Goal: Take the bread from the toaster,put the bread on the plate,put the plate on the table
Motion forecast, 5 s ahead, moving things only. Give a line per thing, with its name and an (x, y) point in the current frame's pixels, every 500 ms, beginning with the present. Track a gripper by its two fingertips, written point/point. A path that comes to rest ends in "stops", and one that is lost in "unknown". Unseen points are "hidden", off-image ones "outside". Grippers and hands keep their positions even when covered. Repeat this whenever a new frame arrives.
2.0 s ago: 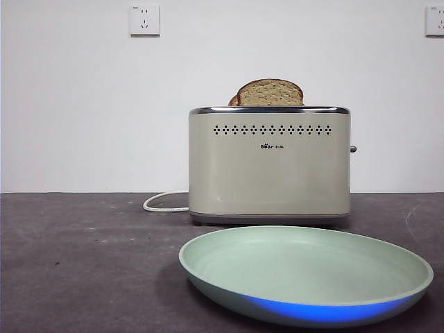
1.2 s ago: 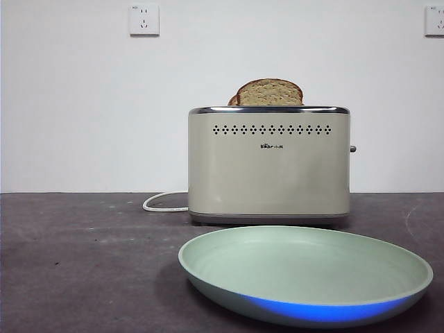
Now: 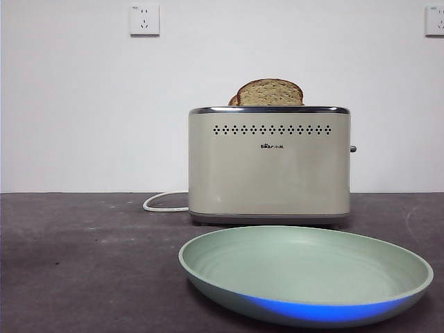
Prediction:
slice of bread: (271, 119) (271, 119) (271, 119) (271, 119) (271, 119) (271, 119) (271, 119) (271, 119) (271, 115) (274, 105) (269, 49)
left gripper: outside outside outside outside outside (206, 29)/(238, 17) (237, 82)/(269, 72) (243, 98)/(265, 95) (254, 91)/(258, 90) (257, 79)/(260, 78) (255, 41)/(259, 40)

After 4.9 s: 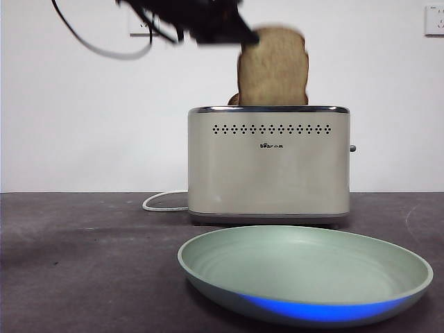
slice of bread: (273, 68) (259, 1) hidden hidden hidden hidden hidden hidden (287, 53) (284, 62) (277, 78)
pale green plate: (306, 274) (306, 274) (306, 274) (306, 274) (306, 274) (306, 273) (285, 204) (287, 123) (289, 80) (289, 78) (281, 91)
left gripper: (255, 41)/(259, 40) outside outside outside outside outside outside outside (217, 34)/(241, 8) (209, 33)/(250, 6) outside
right gripper: outside outside (407, 67)/(443, 97) (379, 142)/(437, 171) (345, 212)/(407, 237) (359, 255)/(372, 257) (355, 188)/(363, 191) (366, 114)/(374, 118) (371, 71)/(380, 75) (369, 67)/(378, 72) (361, 84)/(369, 88)

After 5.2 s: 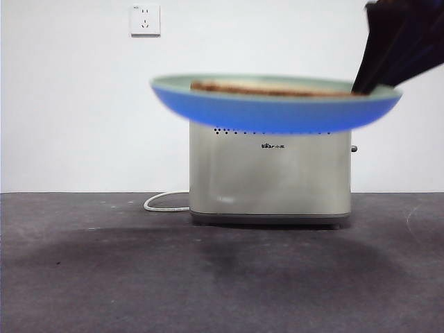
slice of bread: (276, 91) (269, 205) (260, 253) stops
pale green plate: (276, 103) (268, 211) (259, 258) stops
right gripper: (356, 95)/(364, 99) (342, 196)/(350, 197) (331, 247)/(340, 247) (311, 190)/(362, 209) outside outside outside outside outside outside outside

